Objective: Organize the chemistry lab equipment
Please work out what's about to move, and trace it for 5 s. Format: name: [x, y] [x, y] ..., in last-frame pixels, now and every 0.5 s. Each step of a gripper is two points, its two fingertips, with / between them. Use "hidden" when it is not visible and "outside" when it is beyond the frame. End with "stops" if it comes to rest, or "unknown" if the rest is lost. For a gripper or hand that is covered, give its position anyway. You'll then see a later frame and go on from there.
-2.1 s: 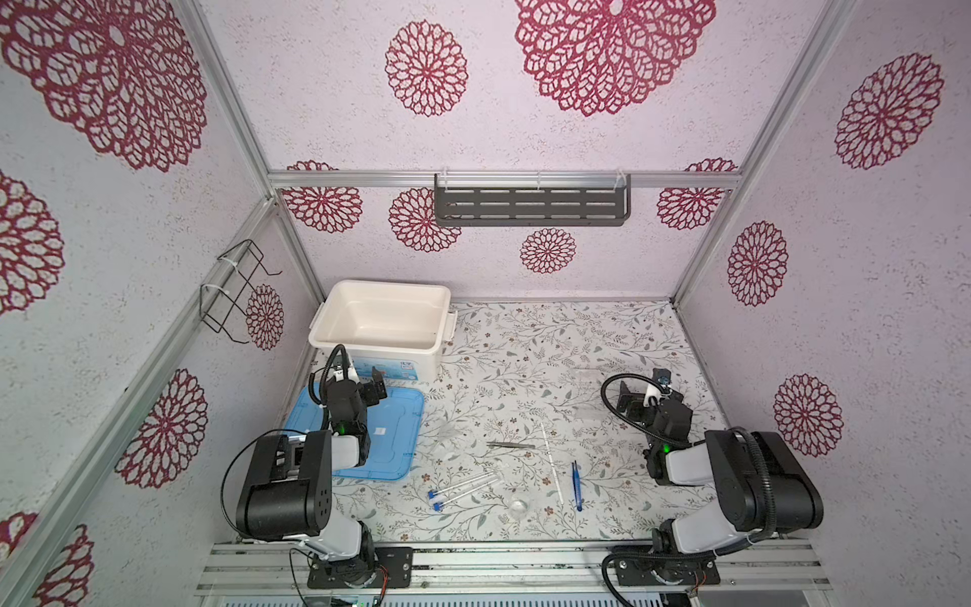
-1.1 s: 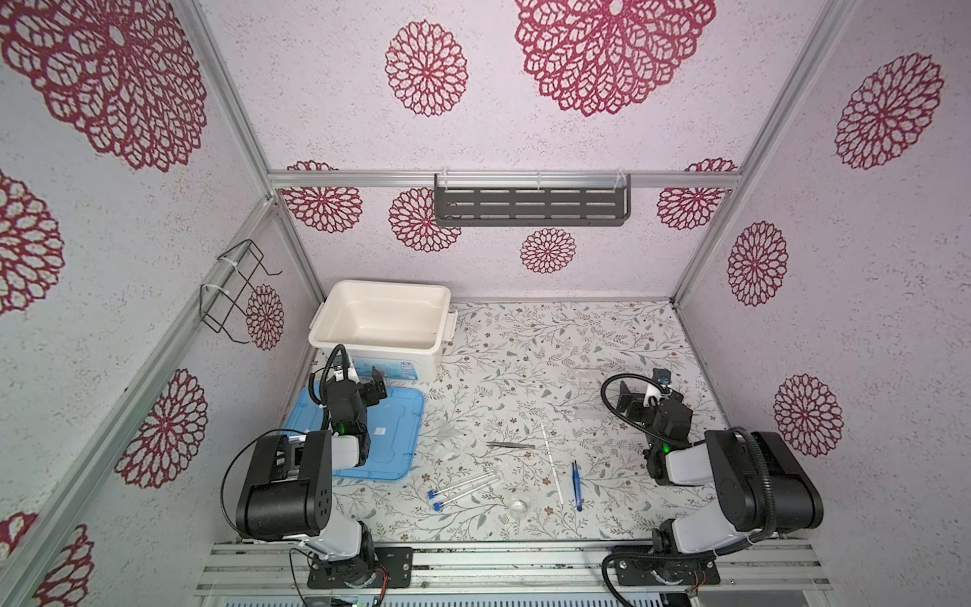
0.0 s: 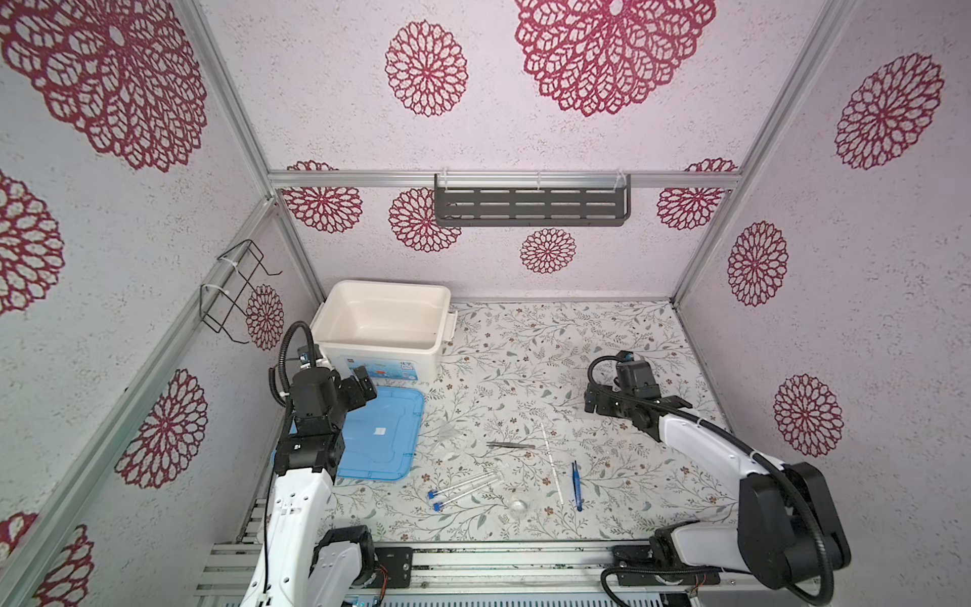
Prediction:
robot's left gripper: [321, 384]/[362, 368] [328, 397]/[368, 382] [326, 400]/[366, 384] [326, 402]/[366, 386] [325, 412]/[365, 393] [339, 429]/[373, 403] [338, 442]/[368, 411] [326, 443]/[357, 412] stops
robot's right gripper: [587, 395]/[623, 401] [574, 405]/[609, 409] [570, 411]/[599, 412] [557, 419]/[584, 414] [554, 425]/[583, 415] [497, 444]/[518, 417] [434, 483]/[434, 454] [435, 494]/[430, 475] [435, 497]/[432, 486] [435, 494]/[433, 485] [433, 488]/[432, 480]

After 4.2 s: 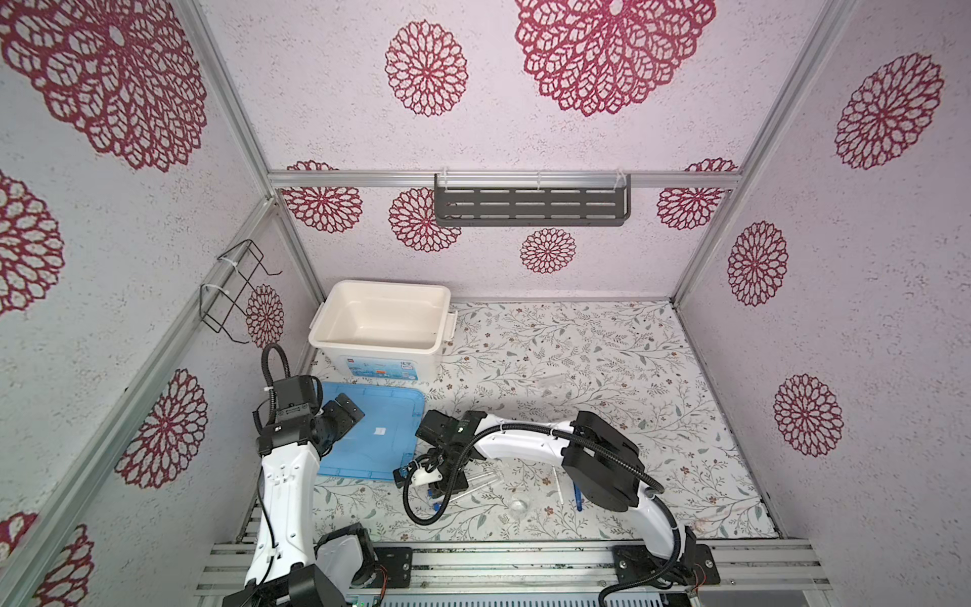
blue-capped test tube: [458, 484] [458, 482] [460, 467] [486, 421] [544, 377] [571, 361] [571, 359] [570, 364] stops
robot's left gripper: [323, 442]/[354, 411] [322, 442]/[353, 410] [336, 436]/[365, 405] [374, 417]/[398, 391] [367, 419]/[395, 394] [356, 431]/[385, 402] [361, 437]/[388, 407] [361, 438]/[389, 408] [361, 438]/[389, 408] [362, 440]/[389, 410] [350, 437]/[381, 409]
robot's right gripper: [435, 498]/[432, 487] [435, 492]/[433, 483] [432, 475]/[431, 467] [461, 426]/[464, 418] [542, 357]/[549, 353] [566, 342]/[574, 341] [568, 344]/[576, 342] [568, 347]/[575, 346] [567, 357]/[579, 355] [569, 343]/[588, 337] [500, 416]/[508, 392]

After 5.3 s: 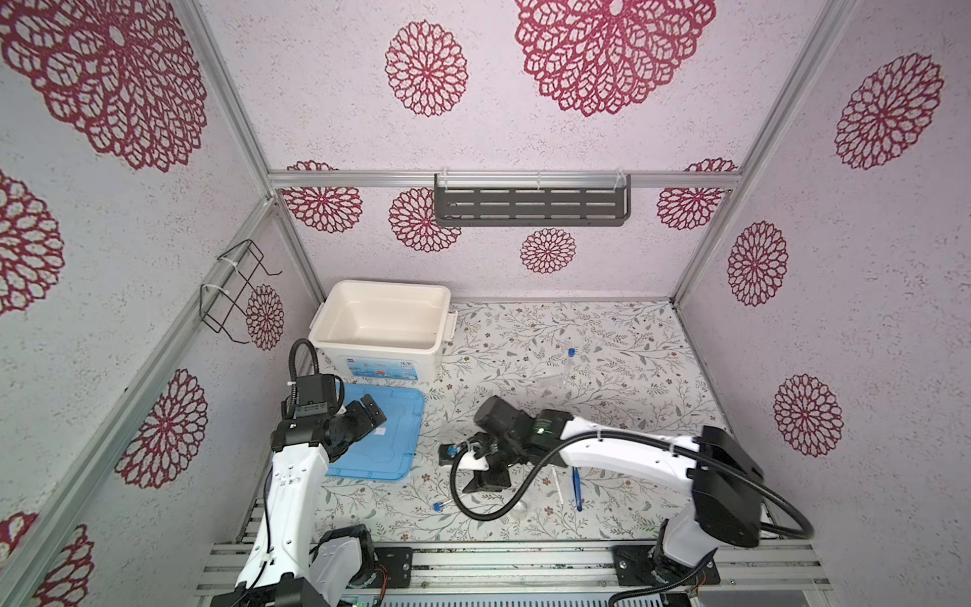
blue-capped test tube: [466, 493] [466, 493] [466, 493] [466, 493] hidden [478, 423] [532, 404] [586, 385] stops
robot's right gripper: [465, 492]/[462, 466] [435, 529]/[429, 504] [442, 520]/[438, 501] [439, 512]/[437, 503] [430, 495]/[430, 486] [455, 420]/[459, 412] [520, 378]/[527, 374] [578, 366]/[585, 364] [590, 363]/[597, 362] [579, 366]/[586, 365] [581, 361]/[588, 359]

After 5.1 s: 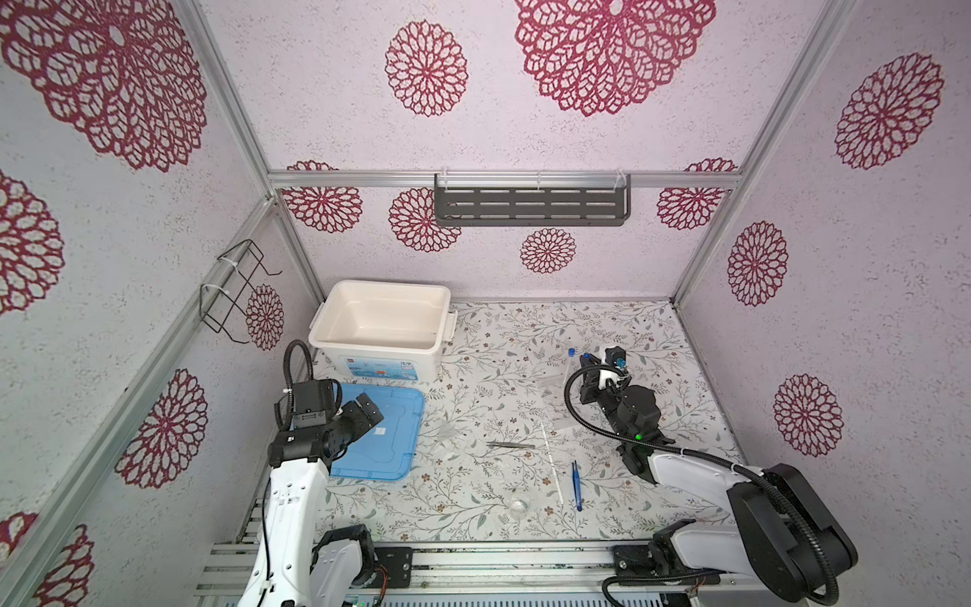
robot's left gripper: [344, 434]/[377, 408] [344, 435]/[377, 408] [344, 435]/[377, 408] [344, 435]/[377, 408] [344, 435]/[377, 408] [344, 435]/[377, 408] [345, 434]/[377, 408] [362, 436]/[391, 408] [363, 437]/[392, 409] [373, 440]/[402, 412] [385, 438]/[418, 414]
robot's right gripper: [582, 358]/[588, 356] [578, 359]/[584, 358] [577, 362]/[583, 360] [575, 362]/[582, 360] [572, 371]/[581, 368] [575, 359]/[591, 354] [588, 350]/[607, 346] [544, 436]/[556, 421] [524, 454]/[531, 434] stops

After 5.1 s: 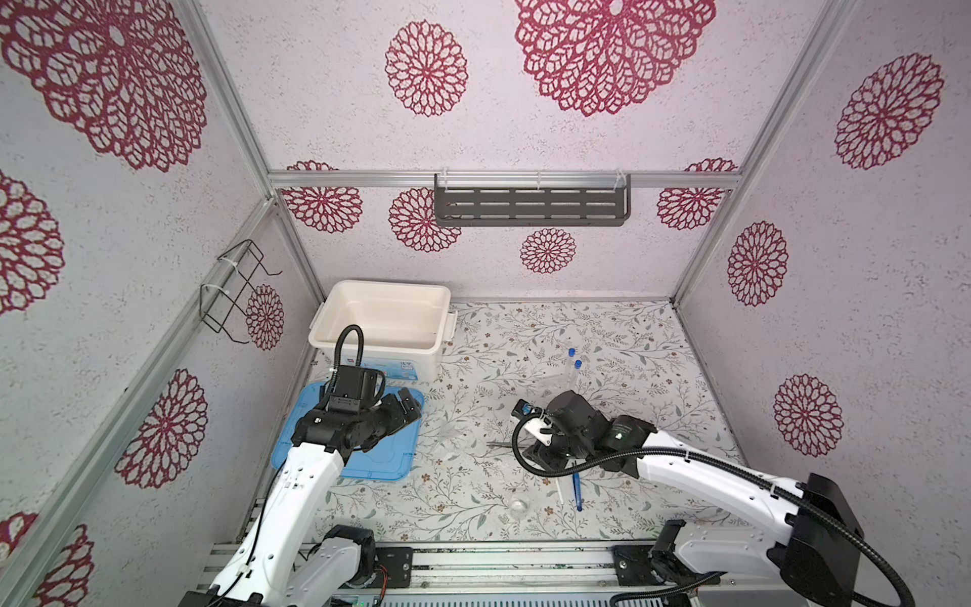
white plastic bin: [382, 329] [382, 329] [382, 329] [413, 333] [436, 335] stops
robot's left gripper: [386, 428]/[420, 406] [405, 351]/[440, 338] [436, 340]/[465, 332] [474, 336]/[501, 328] [503, 339]/[530, 332] [413, 340]/[445, 326] [385, 404]/[419, 390] [384, 409]/[418, 396] [384, 411]/[418, 398] [382, 411]/[417, 398] [361, 378]/[399, 359]
robot's right gripper: [524, 456]/[535, 437] [533, 448]/[550, 434] [536, 454]/[554, 440] [541, 454]/[558, 439] [521, 468]/[532, 449] [479, 449]/[488, 430] [500, 486]/[507, 464] [525, 504]/[534, 486] [514, 505]/[517, 494] [507, 495]/[507, 492] [469, 378]/[471, 376]

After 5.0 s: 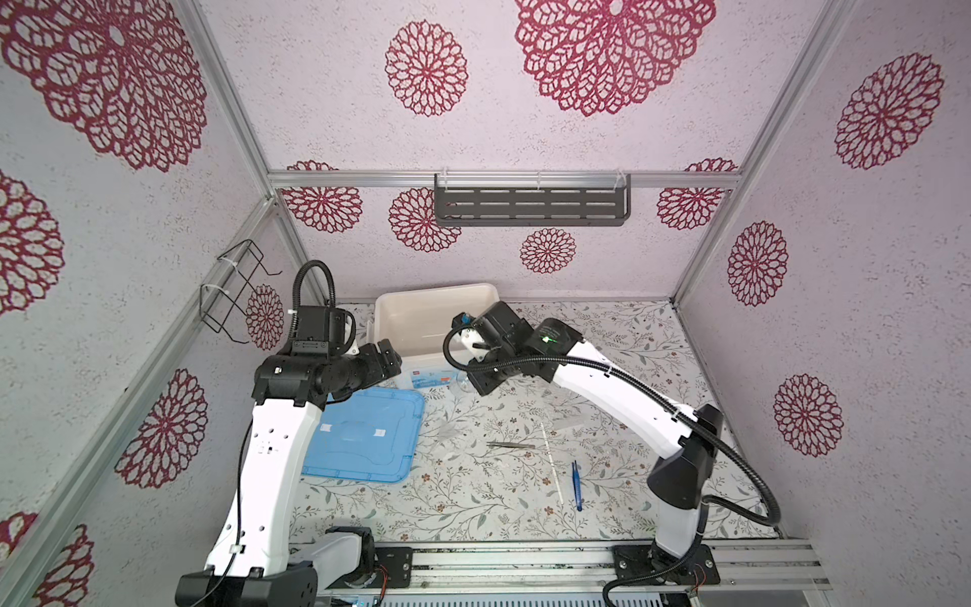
white plastic bin: [440, 334] [440, 335] [440, 336] [442, 339] [446, 342] [451, 346] [456, 349] stops
robot's left gripper: [361, 378]/[399, 360] [359, 352]/[388, 338] [369, 352]/[392, 345] [377, 343]/[395, 340] [385, 339]/[396, 340] [389, 336]/[401, 338] [400, 329]/[412, 332] [406, 327]/[419, 330] [407, 324]/[424, 328] [394, 297]/[416, 300] [379, 310]/[405, 310]
robot's right gripper: [469, 378]/[471, 377] [476, 343]/[478, 342] [487, 335]/[489, 334] [490, 346]/[492, 344] [490, 356]/[491, 354] [482, 370]/[484, 369] [480, 377]/[482, 375] [488, 375]/[490, 374] [497, 375]/[499, 373] stops

